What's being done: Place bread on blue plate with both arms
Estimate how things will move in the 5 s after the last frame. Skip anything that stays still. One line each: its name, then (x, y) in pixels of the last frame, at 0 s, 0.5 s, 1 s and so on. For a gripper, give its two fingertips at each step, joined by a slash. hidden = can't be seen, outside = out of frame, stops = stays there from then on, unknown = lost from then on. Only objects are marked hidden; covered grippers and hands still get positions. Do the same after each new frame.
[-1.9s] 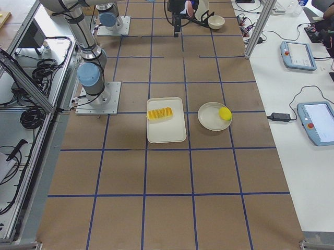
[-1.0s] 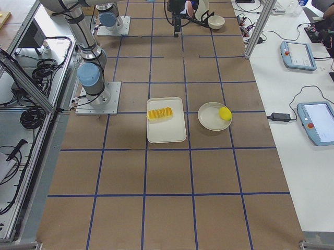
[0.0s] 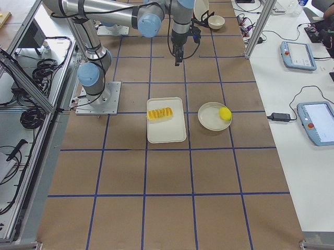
yellow ridged bread: (160, 113) (160, 113) (160, 113) (160, 113) (160, 113) (160, 113) (160, 113) (159, 113) (159, 108) (159, 97) (161, 85)
robot's right gripper: (175, 53)/(177, 65) (174, 82)/(176, 92) (166, 93)/(170, 104) (163, 100)/(167, 110) (163, 109)/(167, 119) (161, 109)/(164, 120) (160, 109)/(163, 119) (160, 112)/(161, 115) (159, 106)/(159, 108) (160, 98)/(161, 99) (164, 84)/(164, 85)

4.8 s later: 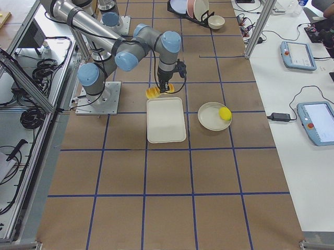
yellow ridged bread: (160, 91) (162, 78) (165, 64) (165, 50) (165, 43) (164, 37) stops
robot's left gripper: outside outside outside outside outside outside outside outside (183, 2)/(183, 2) (183, 1)/(183, 1) outside
robot's right gripper: (162, 90)/(162, 91) (165, 78)/(165, 80) (167, 65)/(167, 67) (167, 51)/(167, 52) (166, 41)/(167, 42) (166, 38)/(167, 39) (166, 38)/(166, 39) (166, 38)/(166, 40) (166, 38)/(166, 40) (166, 38)/(166, 40) (164, 35)/(165, 36)

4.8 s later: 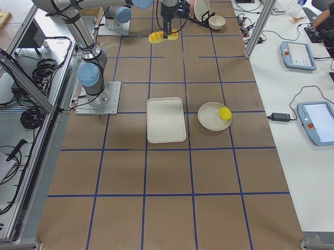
yellow ridged bread: (163, 36) (163, 34) (162, 33) (162, 32) (162, 32) (162, 32) (163, 32) (166, 31) (171, 35) (178, 41) (185, 47)
blue plate: (179, 5) hidden hidden hidden (182, 18) (183, 27) (185, 42) (185, 50) stops
robot's left gripper: outside outside outside outside (181, 1)/(181, 1) (189, 25)/(189, 25) (190, 38)/(190, 38) (189, 39)/(188, 40) (190, 22)/(189, 25) outside/(183, 1) outside
robot's right gripper: (165, 37)/(166, 39) (164, 33)/(164, 34) (164, 32)/(164, 34) (164, 32)/(164, 34) (164, 32)/(164, 34) (164, 33)/(164, 34) (165, 33)/(165, 34) (167, 32)/(168, 33) (178, 32)/(178, 33) (187, 43)/(187, 44) (186, 48)/(187, 49)

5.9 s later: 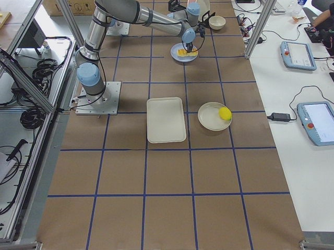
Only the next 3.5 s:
robot's right gripper: (187, 48)/(188, 52) (188, 40)/(190, 49) (195, 32)/(196, 40) (185, 27)/(184, 37) (176, 24)/(177, 34) (169, 30)/(171, 39) (164, 36)/(164, 46) (164, 34)/(163, 44)

